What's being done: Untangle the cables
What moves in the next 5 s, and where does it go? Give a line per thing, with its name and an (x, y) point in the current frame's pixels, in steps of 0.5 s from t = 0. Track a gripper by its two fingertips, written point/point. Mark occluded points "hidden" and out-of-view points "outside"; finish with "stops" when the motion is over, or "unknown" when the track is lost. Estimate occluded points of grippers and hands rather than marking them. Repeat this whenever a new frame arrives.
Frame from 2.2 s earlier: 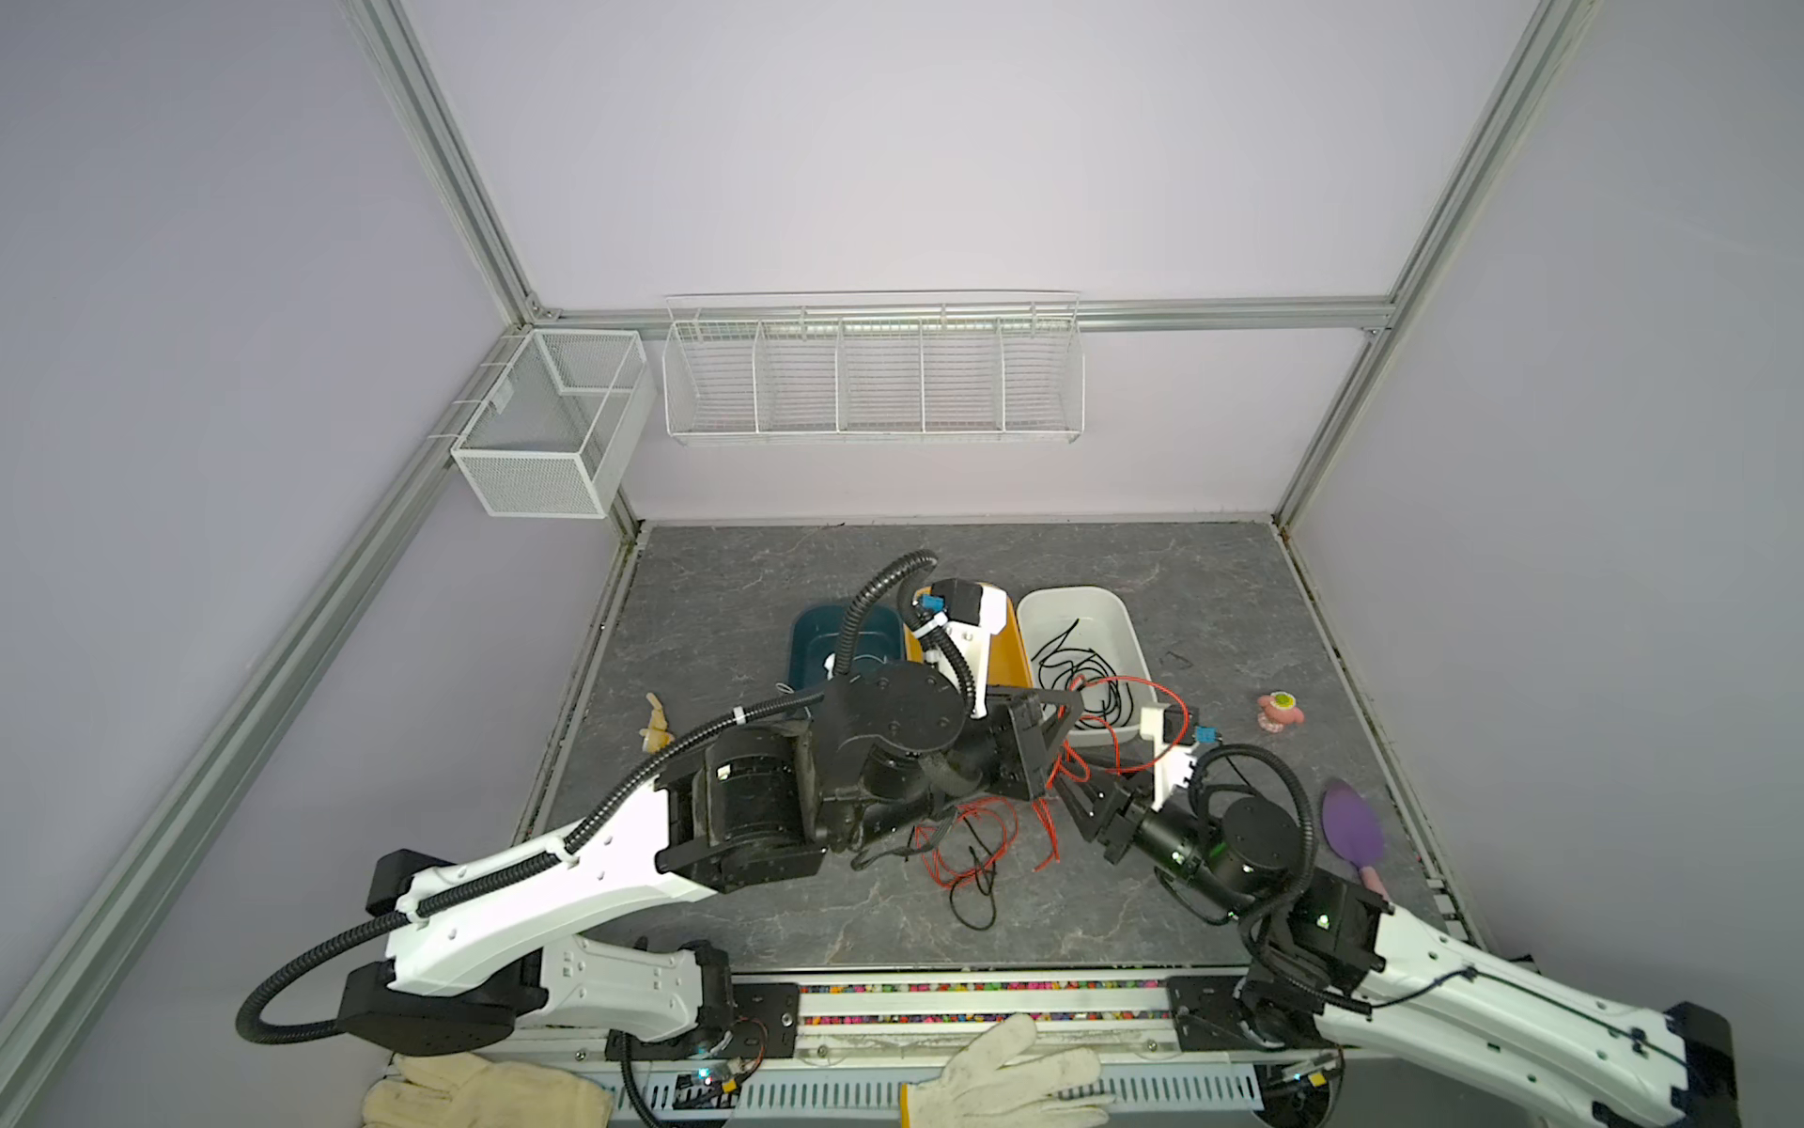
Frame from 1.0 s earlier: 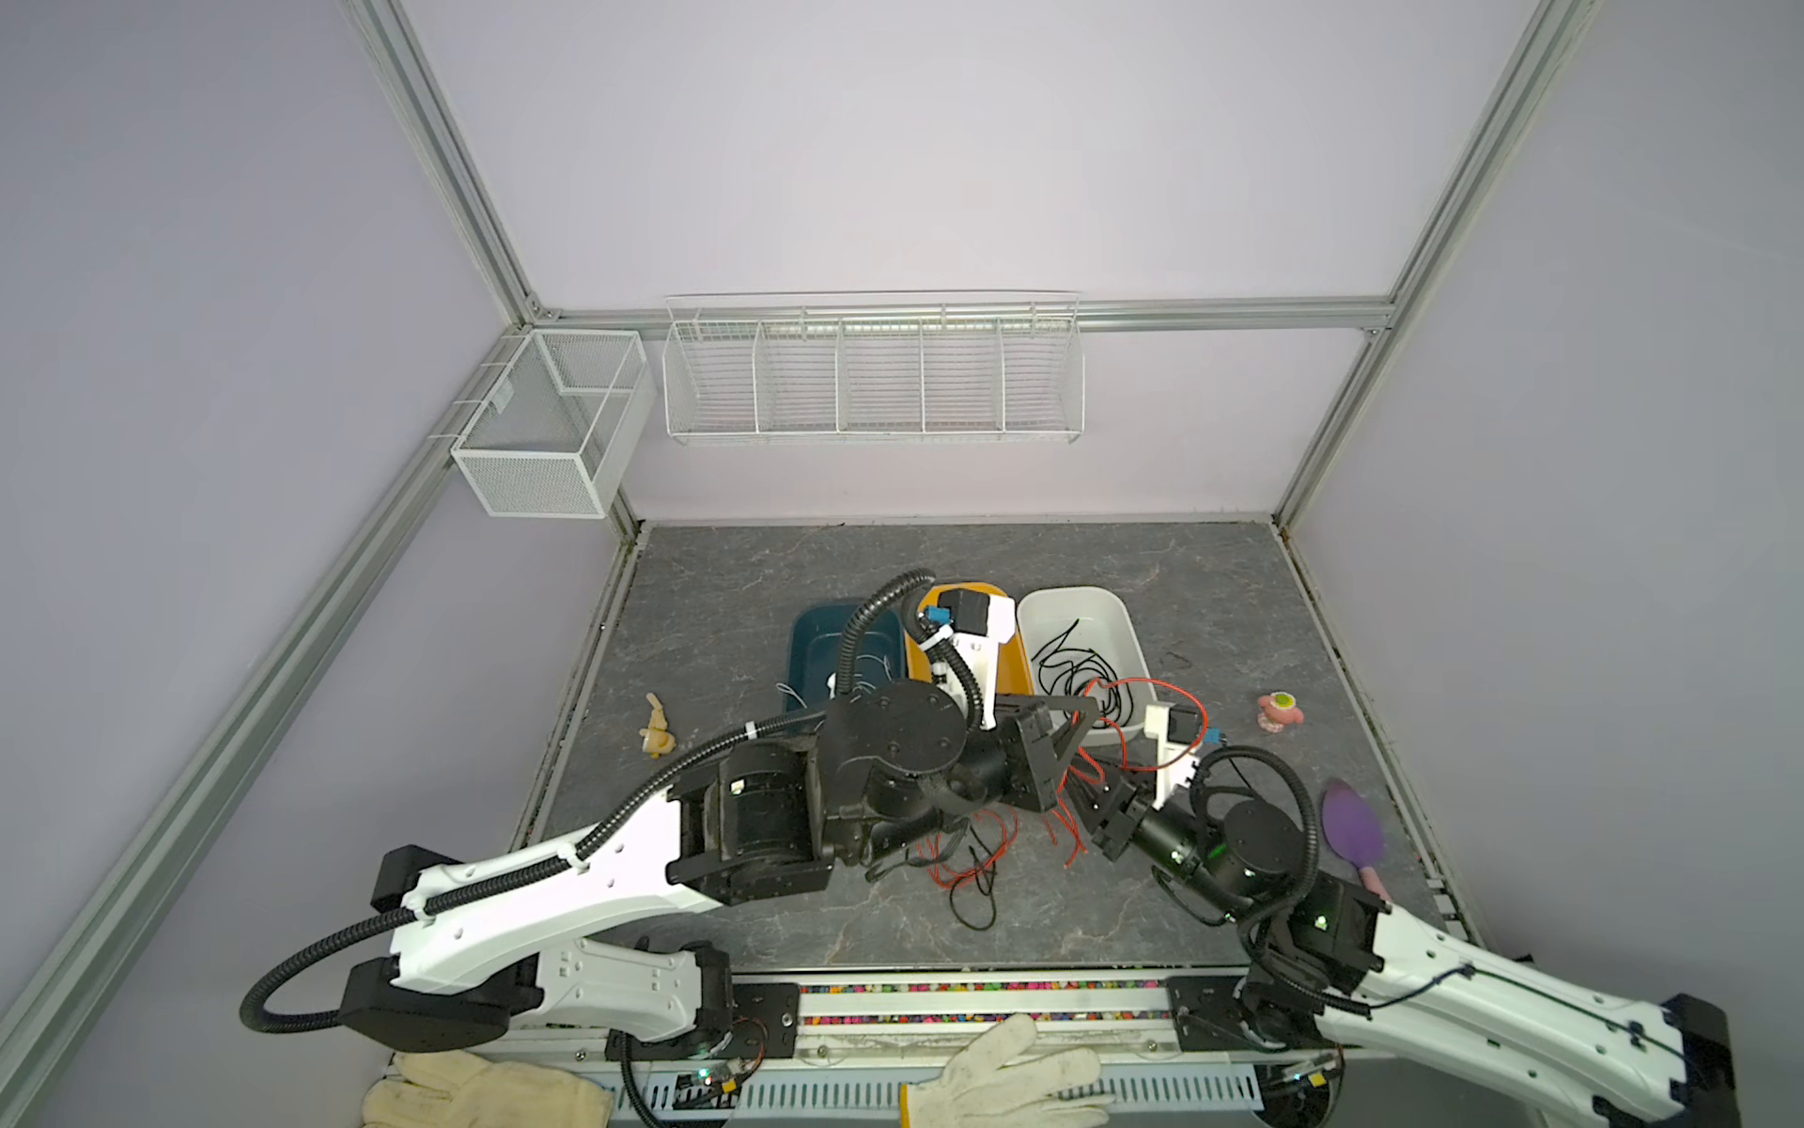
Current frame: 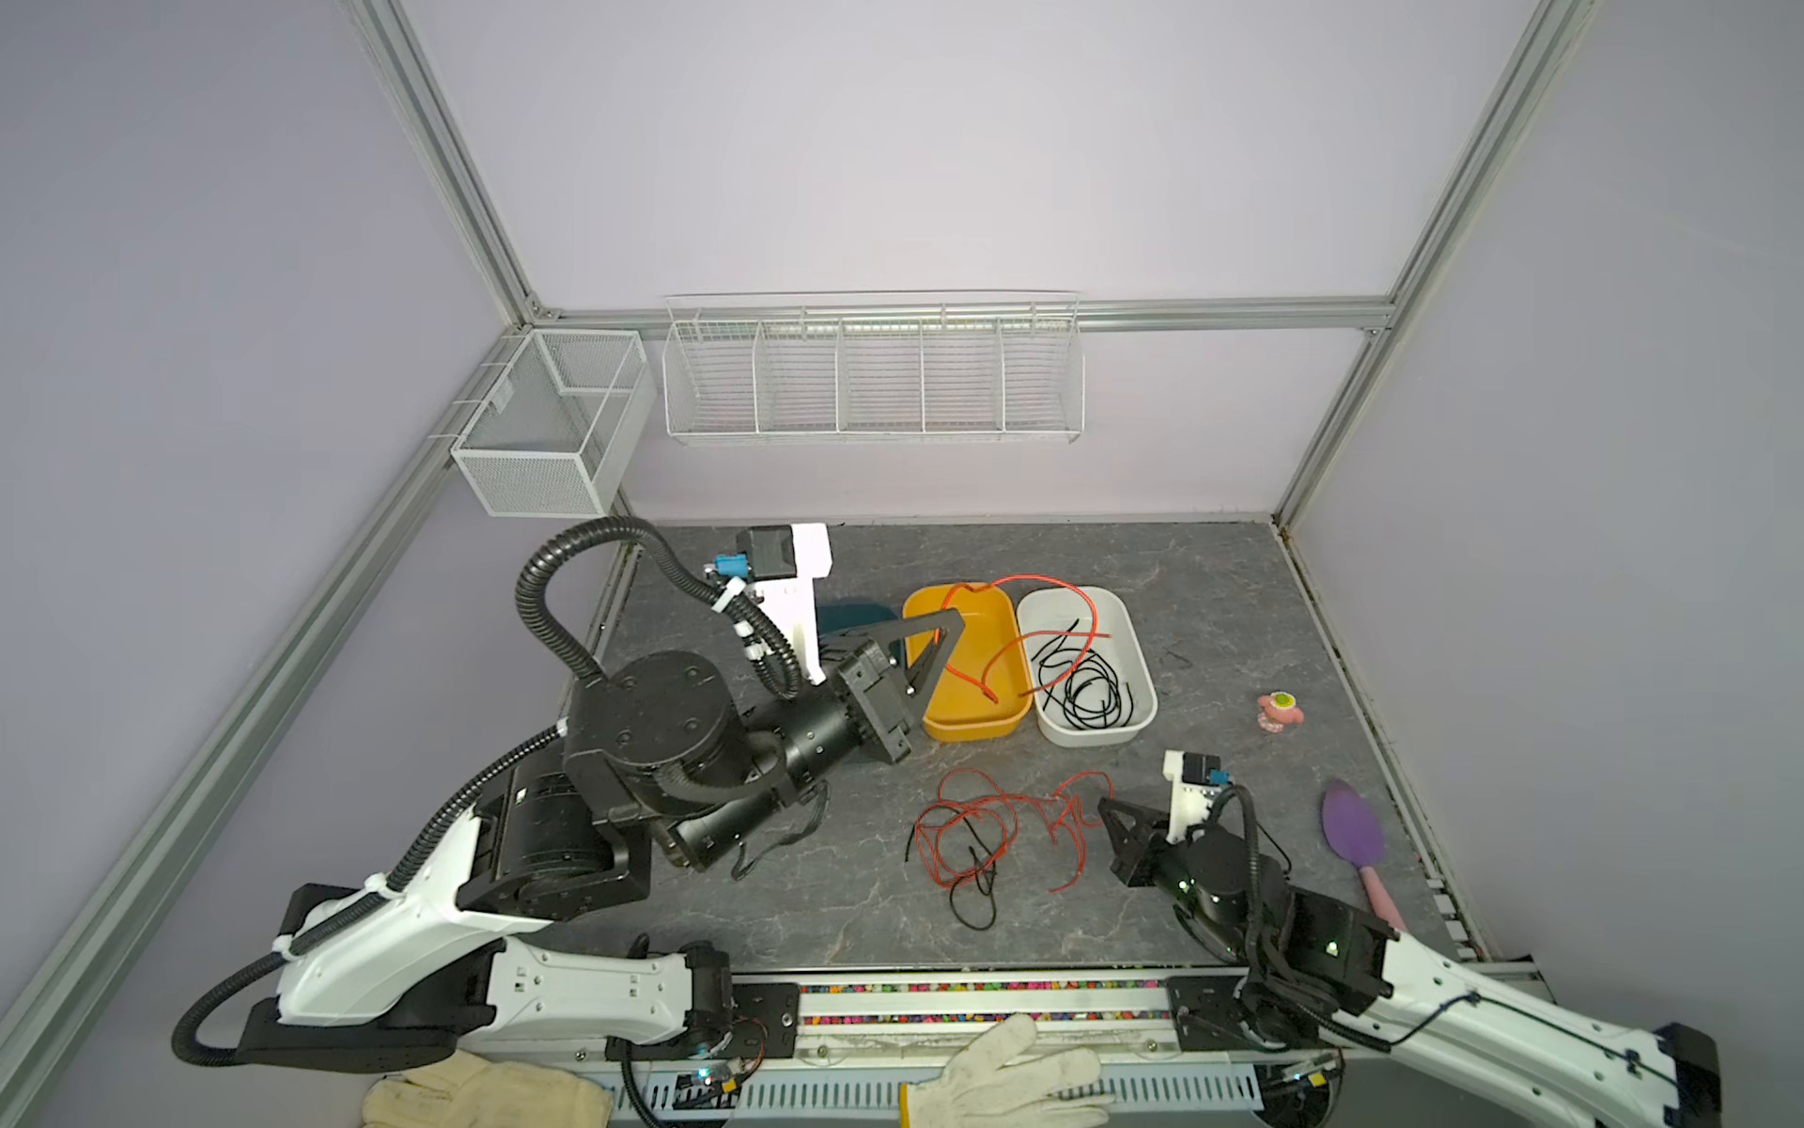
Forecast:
red cable: (1023, 637) (956, 620) (956, 634) (958, 654) (960, 674) (962, 687) stops
red cable: (1071, 821) (1102, 826) (1119, 832) (1108, 836) (1097, 841) (1090, 843) (1087, 843) (1080, 843) stops
robot's left gripper: (958, 620)/(960, 620) (917, 596)/(920, 595) (930, 601)/(933, 600) (948, 615)/(951, 615) (966, 630)/(969, 631) (954, 634)/(977, 635) (913, 622)/(955, 624) (779, 674)/(816, 664) (764, 696)/(798, 686) (773, 702)/(797, 696) (784, 696)/(795, 693)
robot's right gripper: (1101, 802)/(1103, 802) (1128, 809)/(1130, 809) (1146, 812)/(1149, 813) (1131, 819)/(1134, 819) (1118, 820)/(1120, 819) (1115, 819)/(1118, 819) (1115, 819)/(1118, 819) (1107, 822)/(1110, 821) stops

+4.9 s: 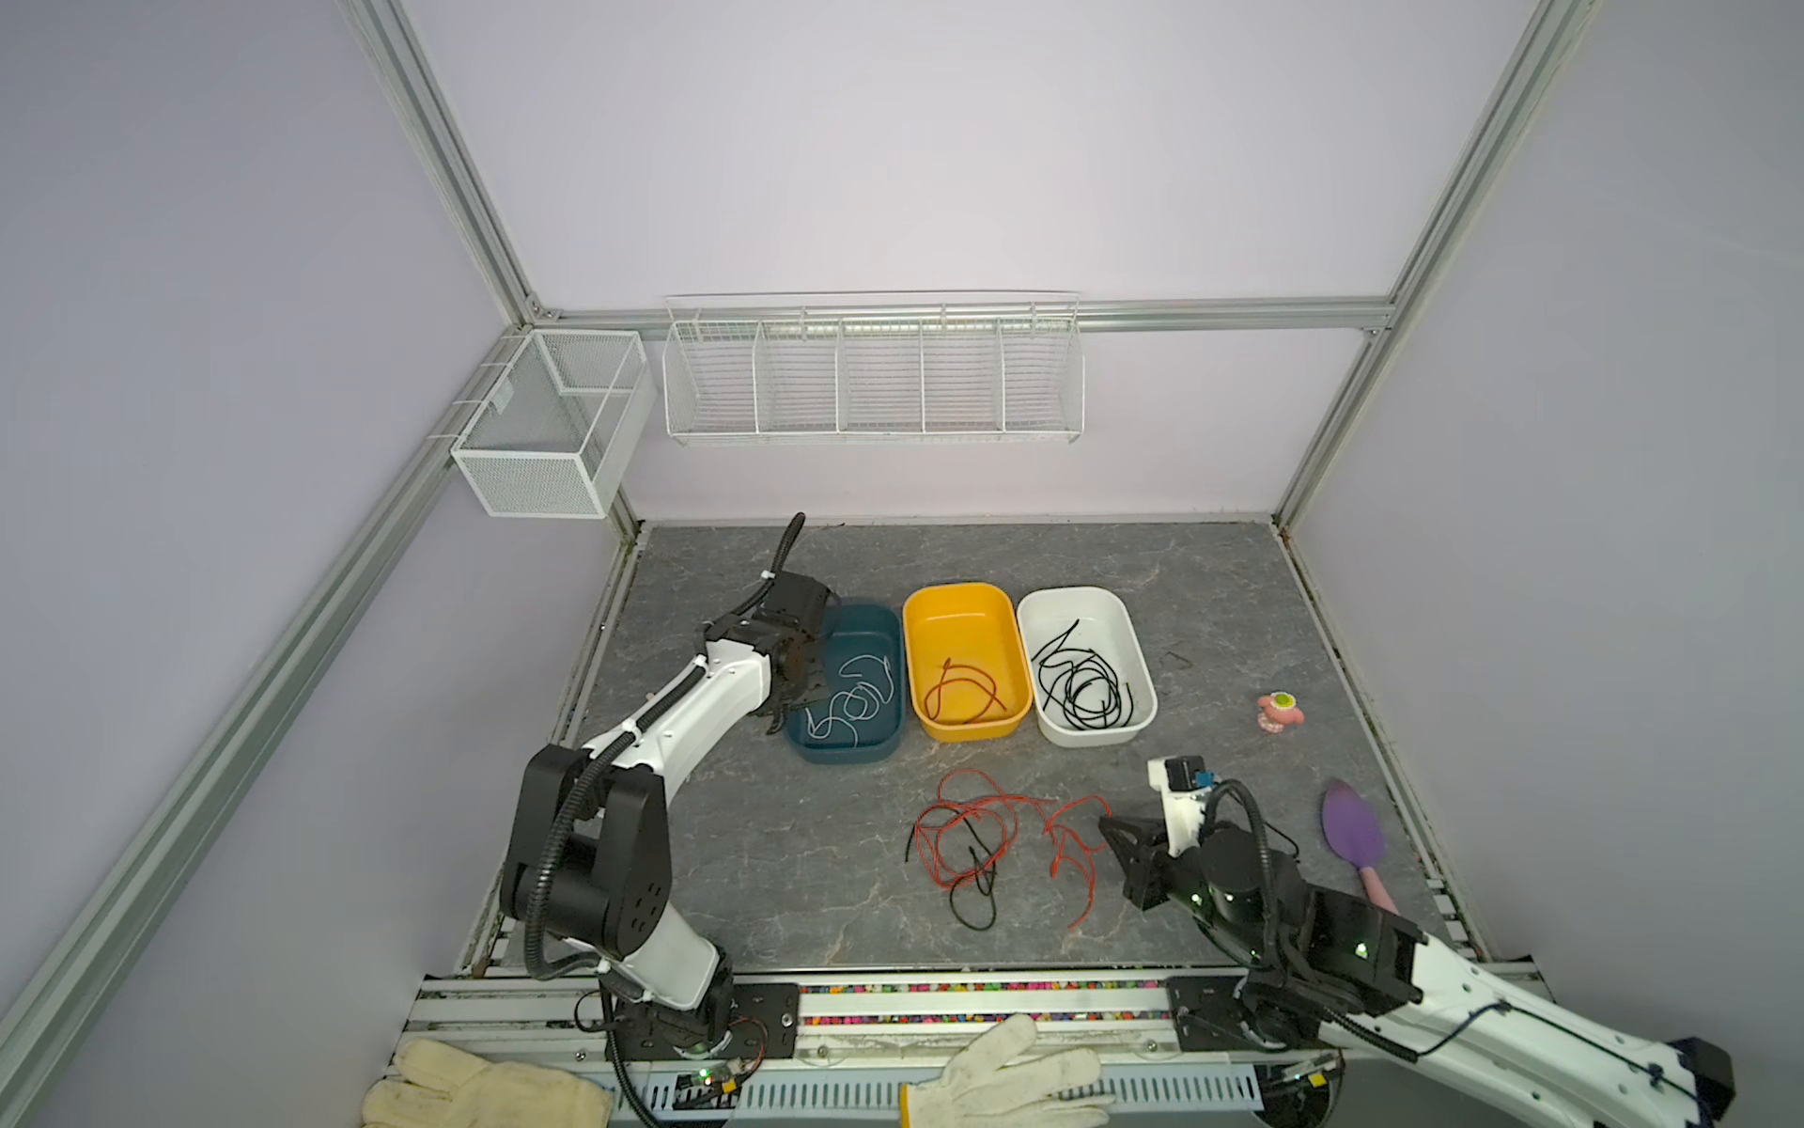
red cable: (1071, 843) (1071, 843) (1072, 843) (1069, 832) (1041, 786) (988, 712) (963, 681) stops
robot's left gripper: (782, 695)/(796, 692) (789, 697)/(792, 697) (809, 695)/(811, 695) (806, 676)/(843, 670) (778, 641)/(845, 637) (763, 664)/(838, 665) (791, 669)/(866, 693) (786, 704)/(858, 729) (795, 704)/(866, 732) stops
robot's right gripper: (1100, 822)/(1103, 821) (1100, 821)/(1102, 820) (1099, 820)/(1102, 819) (1105, 810)/(1108, 809) (1072, 750)/(1075, 749) (1017, 658)/(1020, 657) (989, 660)/(992, 660) (985, 641)/(987, 640) (989, 653)/(992, 652) (985, 639)/(1008, 634) (990, 671)/(1051, 651)

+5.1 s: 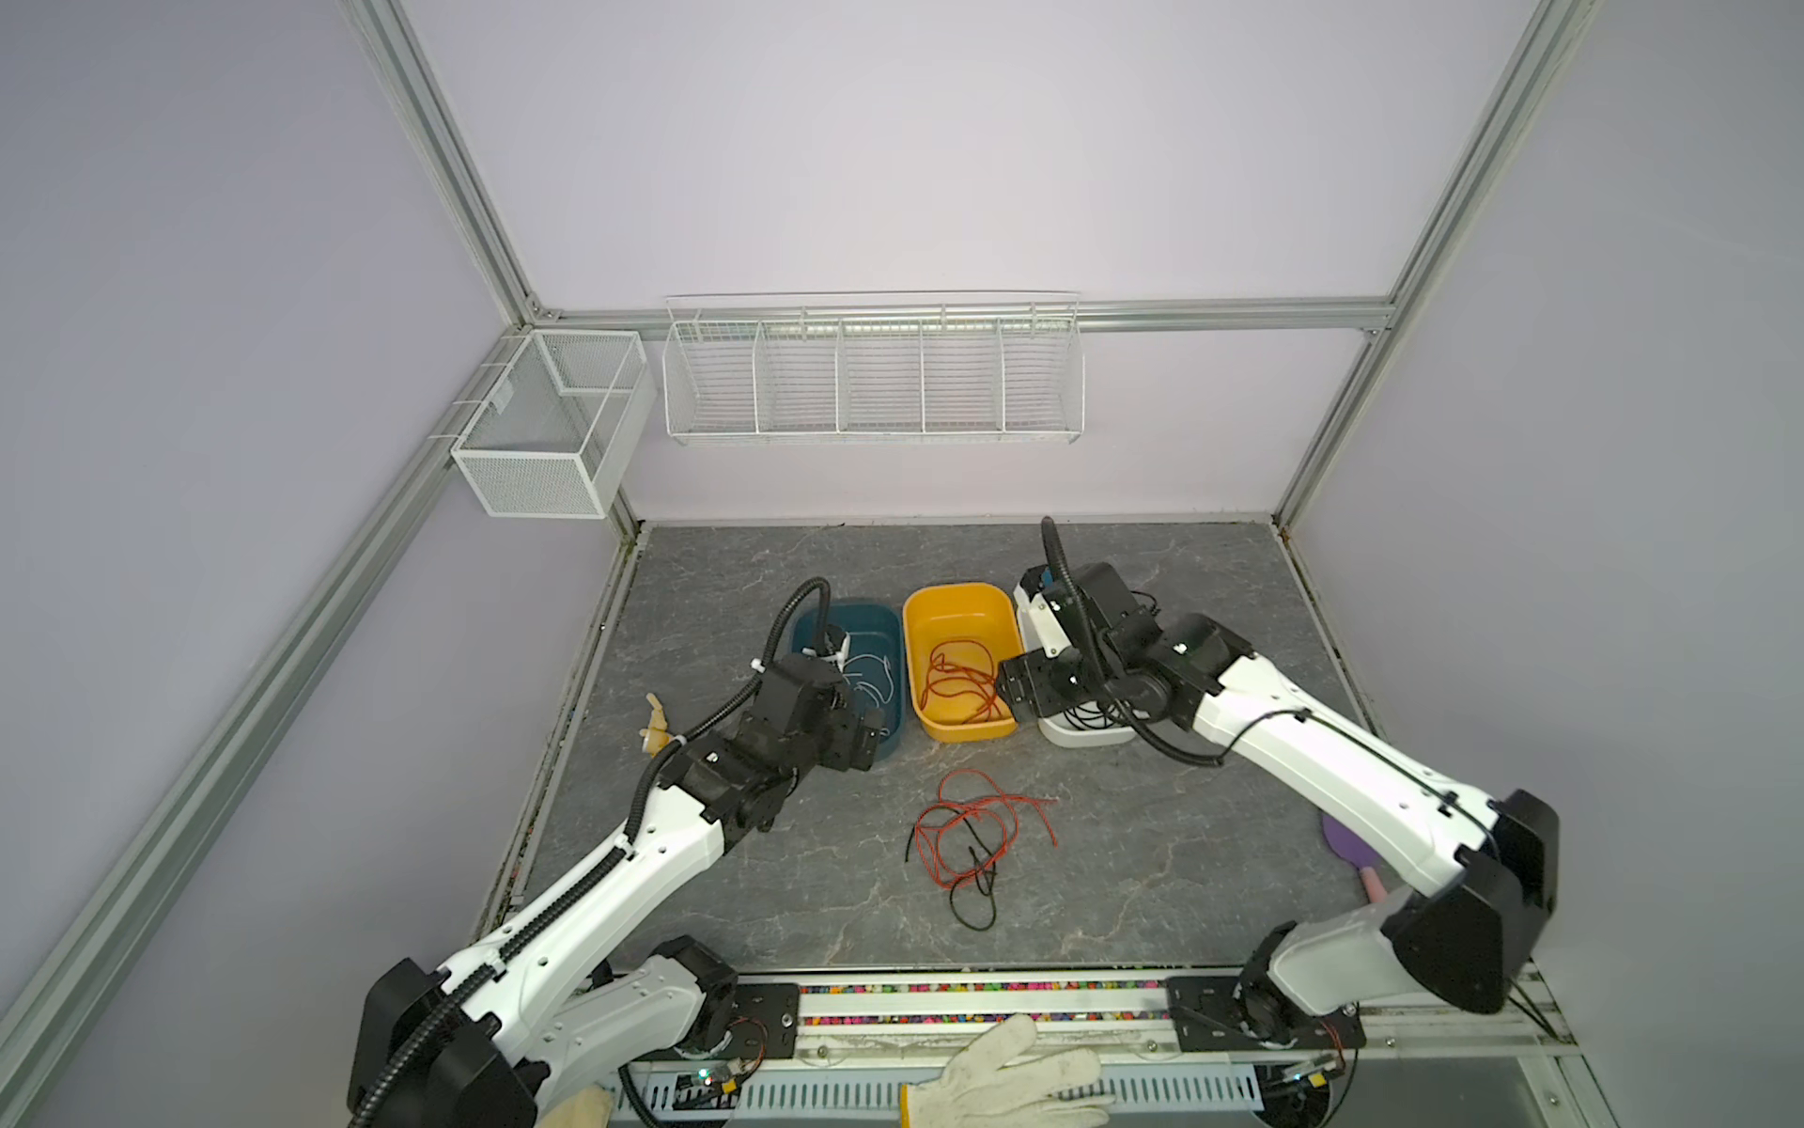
short red cable: (973, 812) (973, 812) (973, 812) (973, 812) (972, 812) (969, 812) (969, 808) (983, 805) (1009, 812) (1018, 807) (1005, 795)
black cable: (964, 869) (964, 869) (964, 869) (964, 869) (966, 868) (971, 863) (982, 848) (1004, 816) (1049, 778) (1063, 761) (1042, 747)
robot's left gripper: (797, 694)/(872, 714) (810, 737)/(885, 744) (810, 754)/(881, 777) (824, 753)/(891, 785) (805, 736)/(875, 769) (805, 741)/(875, 774) (806, 742)/(876, 775) (808, 743)/(877, 776) (810, 744)/(879, 778) (828, 749)/(894, 787) (924, 774)/(969, 842)
robot's right gripper: (998, 686)/(1057, 665) (1009, 818)/(1061, 787) (973, 896)/(1022, 858) (967, 889)/(1001, 866) (974, 883)/(991, 872) (983, 869)/(986, 867) (997, 842)/(999, 840) (1020, 802)/(1023, 800) (1065, 767)/(1068, 765) (1074, 752)/(1077, 750) (1042, 725)/(1045, 723)

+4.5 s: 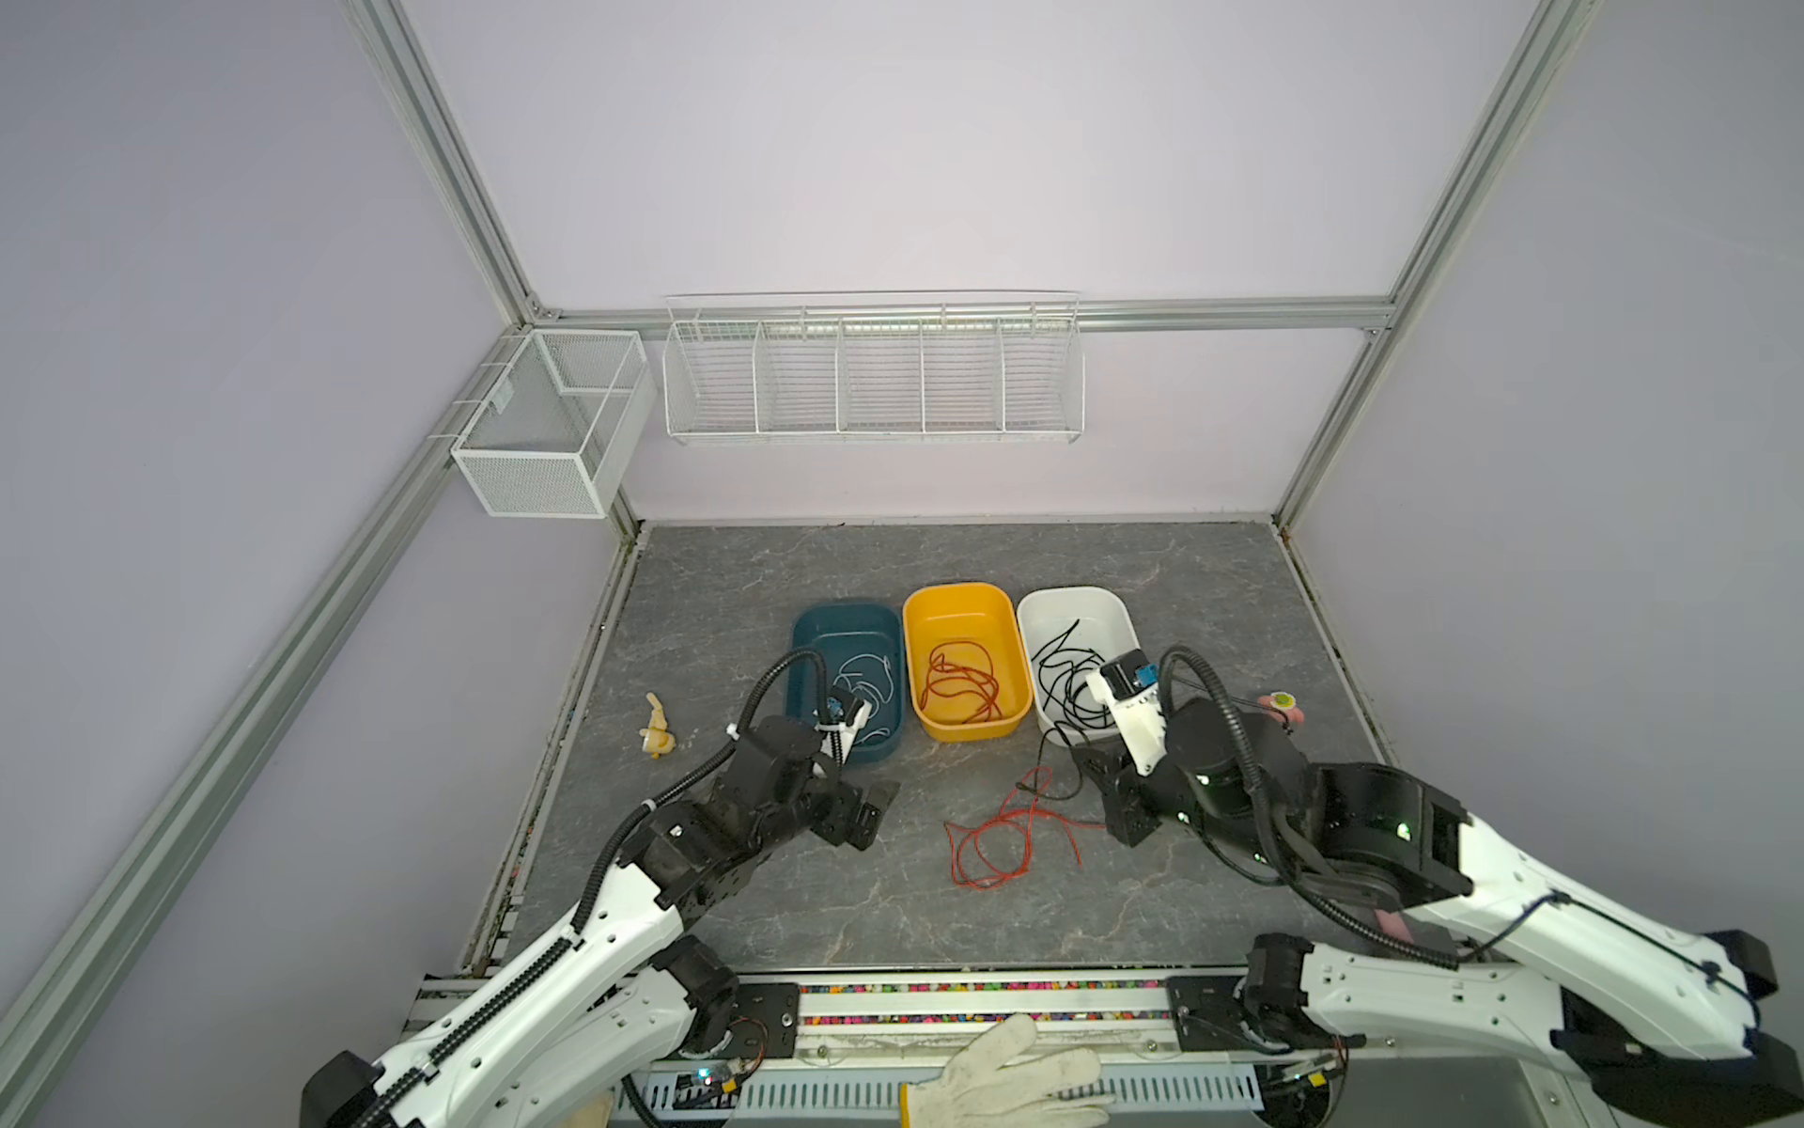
short red cable: (1018, 807) (1005, 795) (992, 783) (989, 781) (989, 778) (989, 778) (989, 778) (989, 778) (987, 781) (977, 792) (973, 792)
black cable: (1063, 761) (1042, 747) (1022, 733) (1014, 726) (1012, 721) (1016, 718) (1021, 716) (1025, 715) (1042, 704) (1076, 687) (1098, 681)
robot's left gripper: (828, 749)/(894, 787) (924, 774)/(969, 842) (948, 757)/(996, 823) (954, 759)/(1006, 817) (974, 764)/(1016, 799) (992, 790)/(1021, 811) (1004, 797)/(1023, 811) (1010, 802)/(1018, 807) (1005, 811)/(1007, 812) (977, 825)/(978, 826) (963, 826)/(964, 828)
robot's right gripper: (1074, 752)/(1077, 750) (1042, 725)/(1045, 723) (1038, 719)/(1040, 717) (1034, 715)/(1036, 713) (1035, 709)/(1038, 707) (1037, 705)/(1039, 704) (1040, 703)/(1042, 702) (1041, 702)/(1044, 700) (1063, 690)/(1066, 688) (1115, 670)/(1118, 668) (1133, 662)/(1136, 662)

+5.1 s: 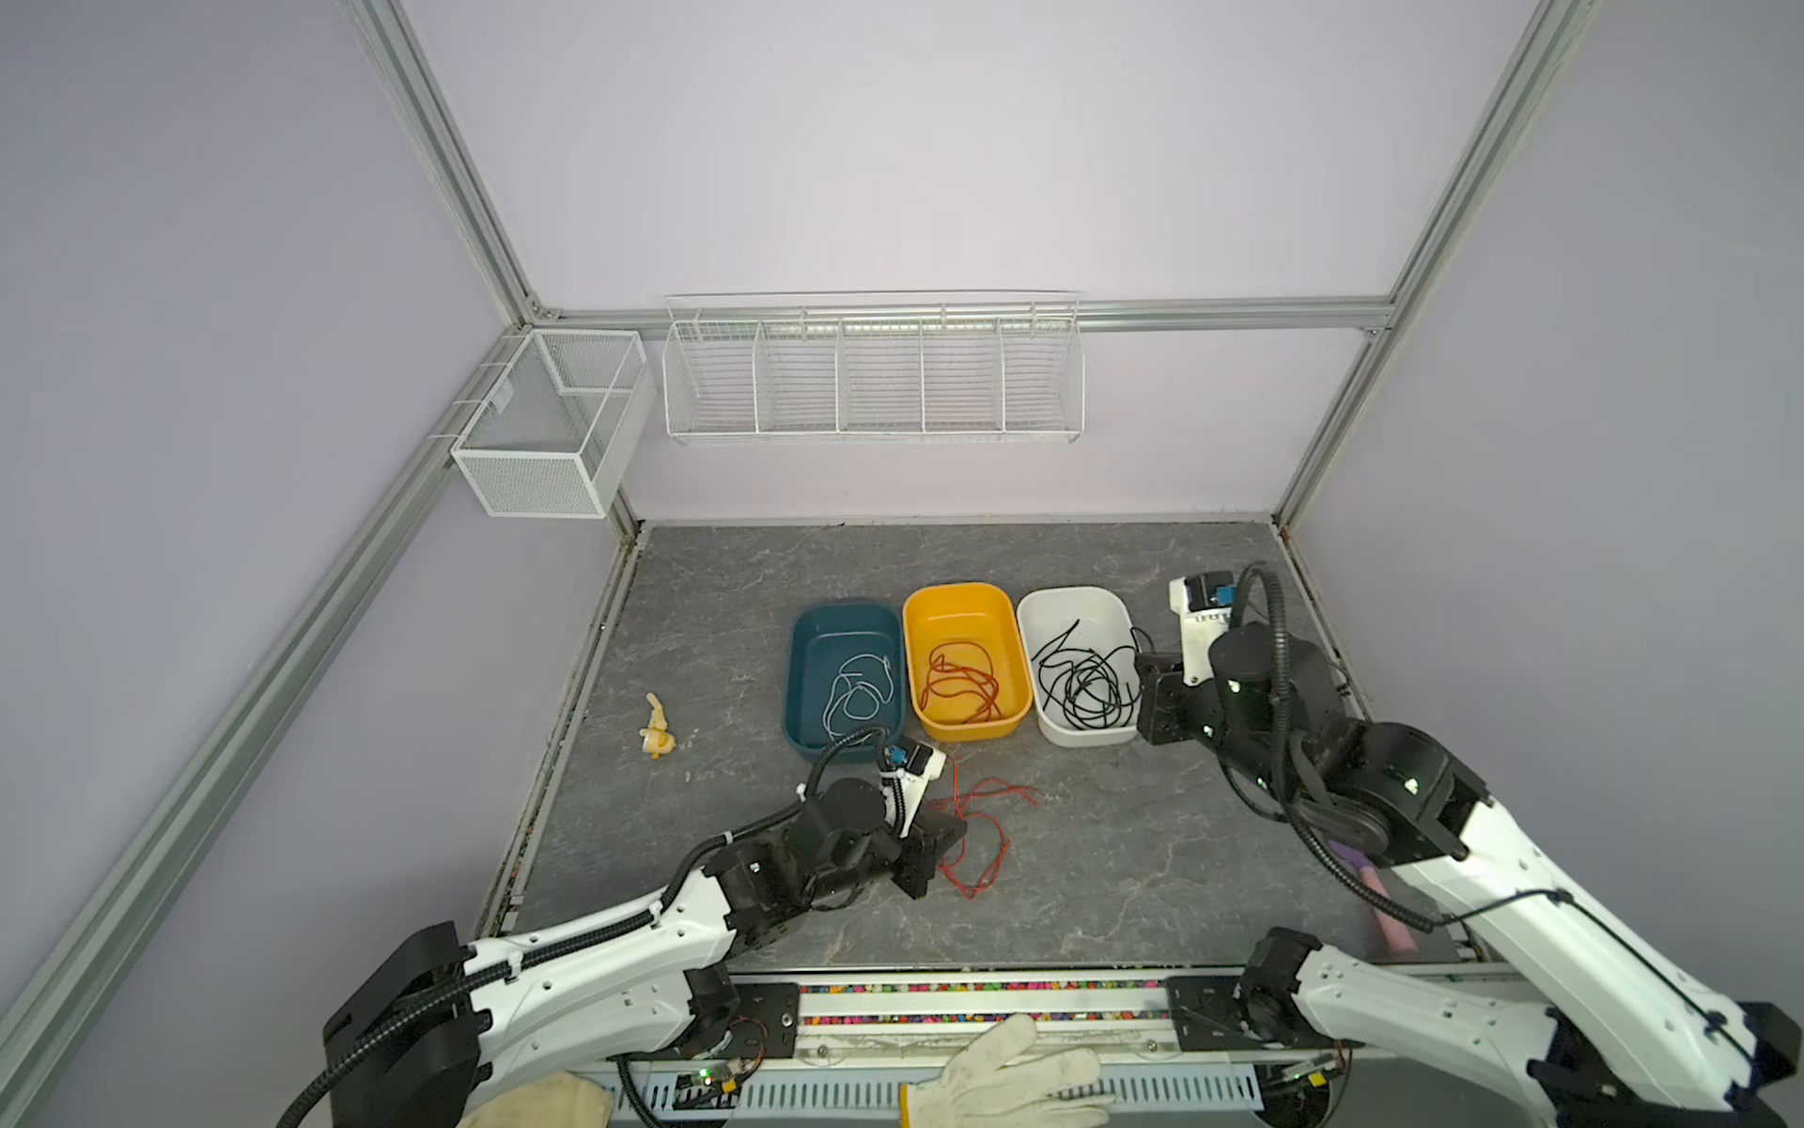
short red cable: (973, 792) (973, 792) (973, 792) (973, 792) (973, 792) (973, 792) (973, 792) (971, 784) (970, 768) (971, 750) (978, 728)
robot's left gripper: (960, 825)/(962, 826) (957, 823)/(958, 824) (953, 827)/(955, 829) (952, 829)/(954, 830) (952, 829)/(954, 830) (953, 830)/(954, 831) (952, 830)/(954, 831) (956, 812)/(958, 813) (962, 773)/(964, 774) (970, 730)/(971, 731) (979, 709)/(981, 710)
robot's right gripper: (1137, 659)/(1140, 658) (1123, 639)/(1125, 639) (1099, 644)/(1102, 644) (1080, 659)/(1083, 659) (1072, 659)/(1075, 659) (1065, 659)/(1080, 661) (1070, 637)/(1118, 642) (1058, 691)/(1113, 686) (1054, 779)/(1103, 759) (1043, 832)/(1091, 806) (1041, 826)/(1087, 800)

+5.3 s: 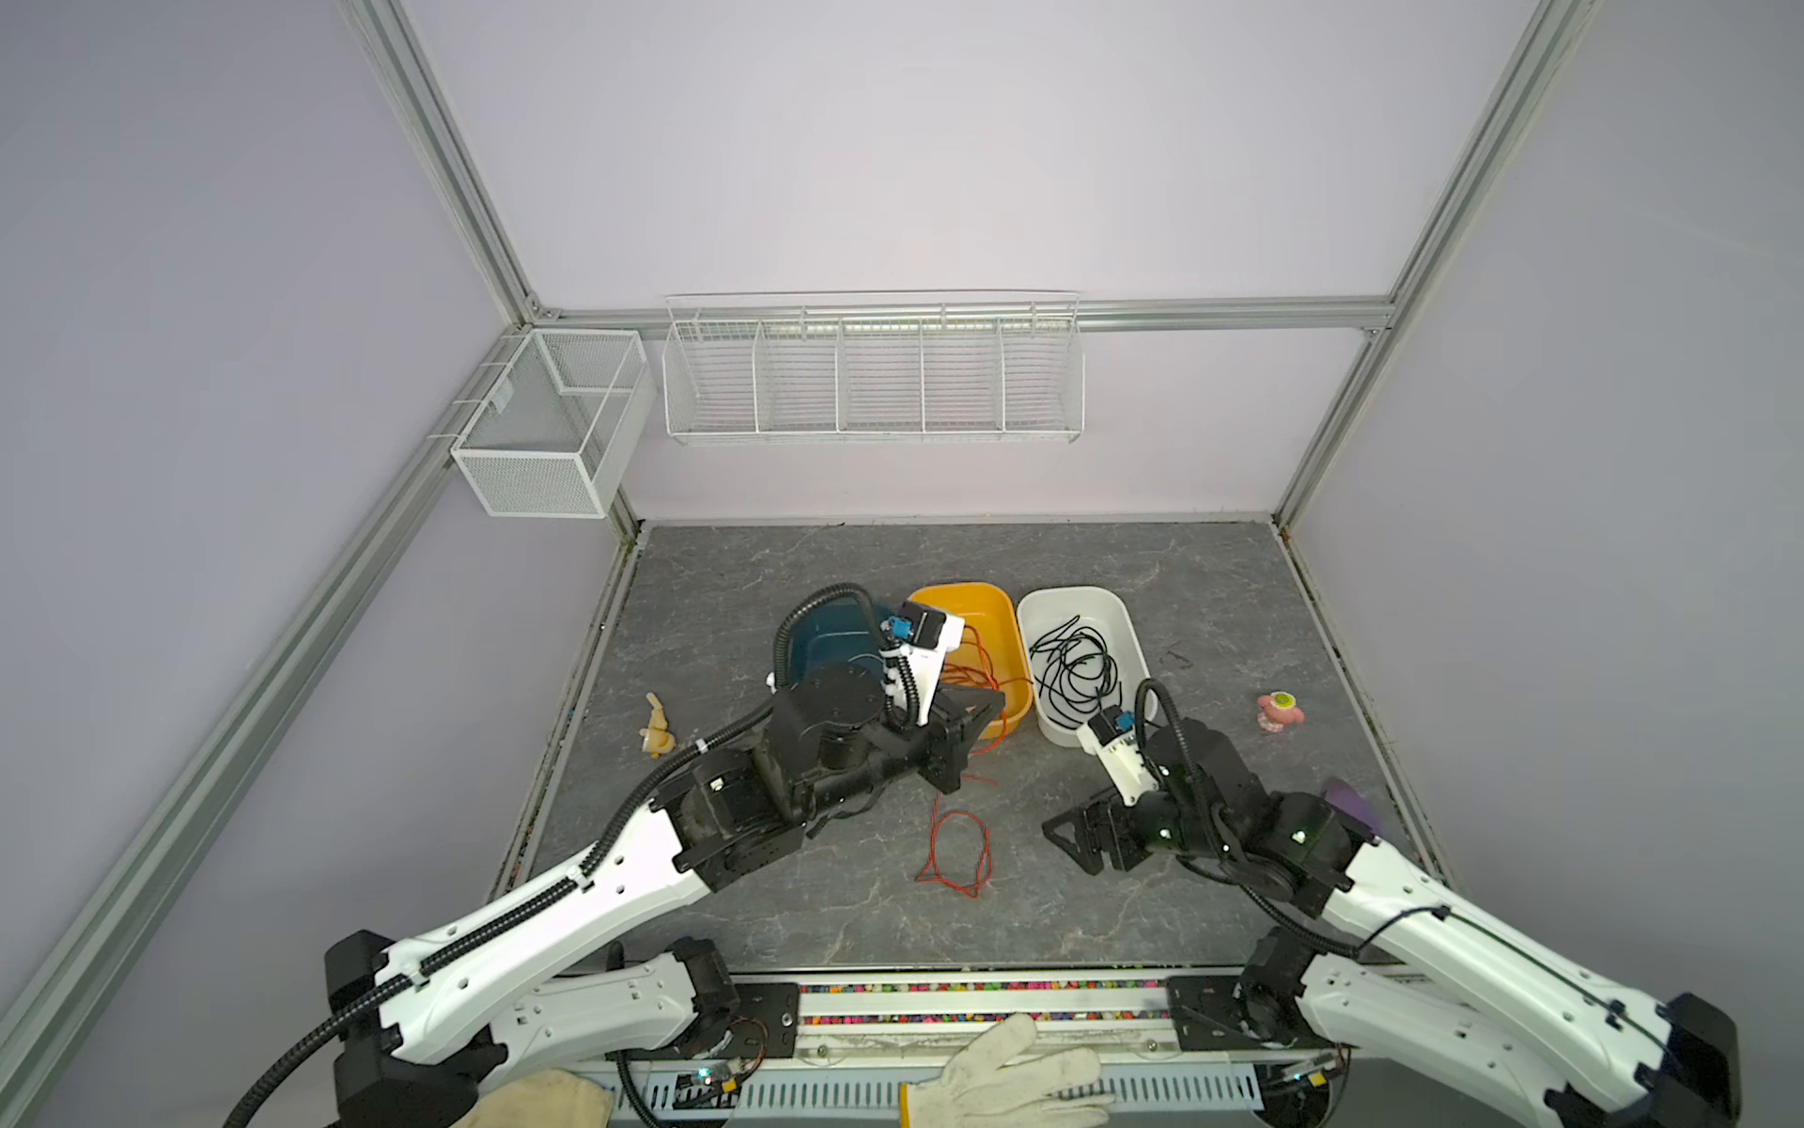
robot's left gripper: (997, 697)/(1000, 698) (1001, 666)/(1003, 667) (1019, 652)/(1021, 654) (1005, 654)/(1007, 655) (990, 637)/(993, 638) (971, 614)/(973, 615) (982, 631)/(984, 632) (994, 657)/(996, 657) stops

